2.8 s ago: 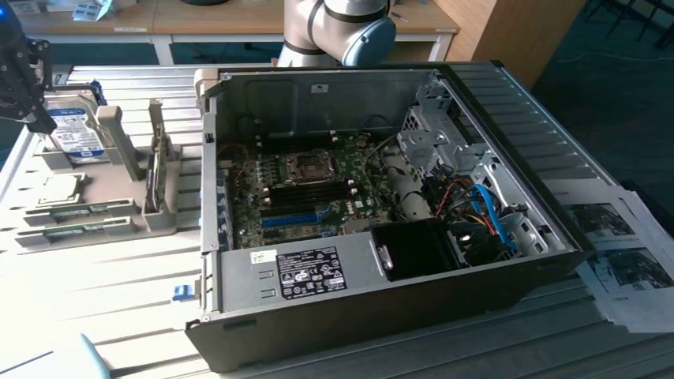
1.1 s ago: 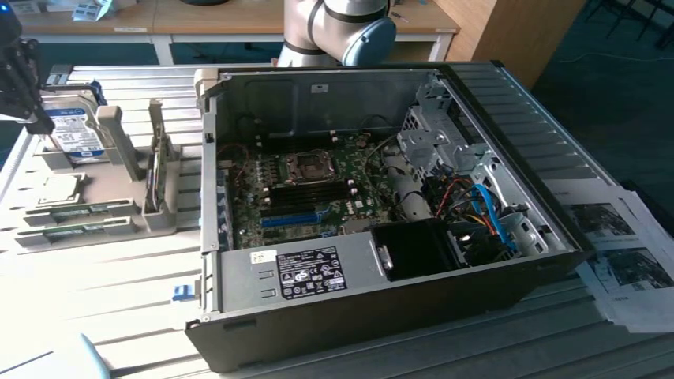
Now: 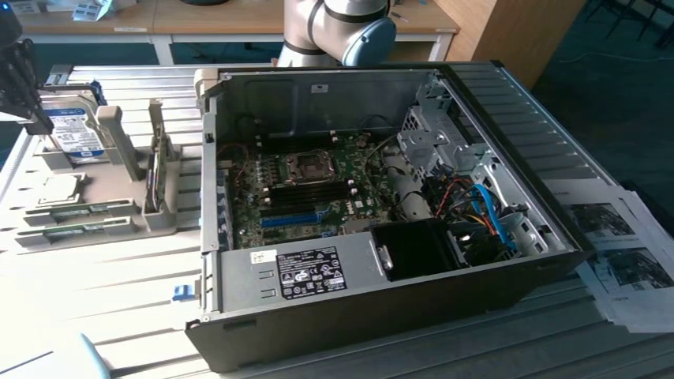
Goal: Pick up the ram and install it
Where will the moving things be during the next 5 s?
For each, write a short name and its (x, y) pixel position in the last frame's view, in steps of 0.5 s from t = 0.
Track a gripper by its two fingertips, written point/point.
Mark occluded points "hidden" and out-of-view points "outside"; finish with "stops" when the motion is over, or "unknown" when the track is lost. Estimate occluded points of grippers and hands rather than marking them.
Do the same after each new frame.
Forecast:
gripper: (75, 128)/(75, 128) (75, 129)/(75, 129) (74, 131)/(74, 131) (73, 134)/(73, 134) (73, 135)/(73, 135) (74, 140)/(74, 140) (77, 145)/(77, 145) (80, 150)/(80, 151) stops

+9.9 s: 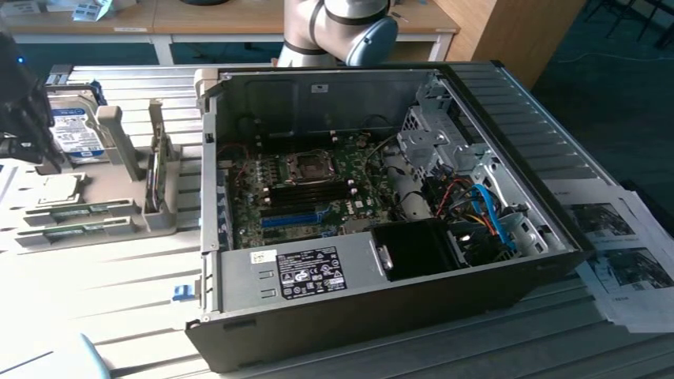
gripper: (84, 160)/(81, 168) (83, 162)/(80, 170) (83, 163)/(80, 171) (83, 164)/(81, 172) (84, 166)/(82, 174) (85, 168)/(83, 176) (86, 170)/(84, 178) (88, 172)/(85, 180) (89, 174)/(86, 182) stops

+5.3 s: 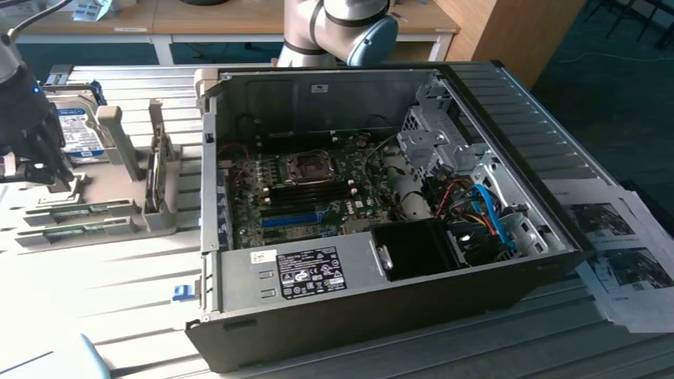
gripper: (91, 178)/(89, 186) (92, 181)/(90, 188) (93, 182)/(91, 190) (94, 184)/(92, 192) (95, 185)/(93, 193) (95, 186)/(93, 194) (96, 186)/(93, 194) (95, 187)/(93, 195) (95, 189)/(93, 196) stops

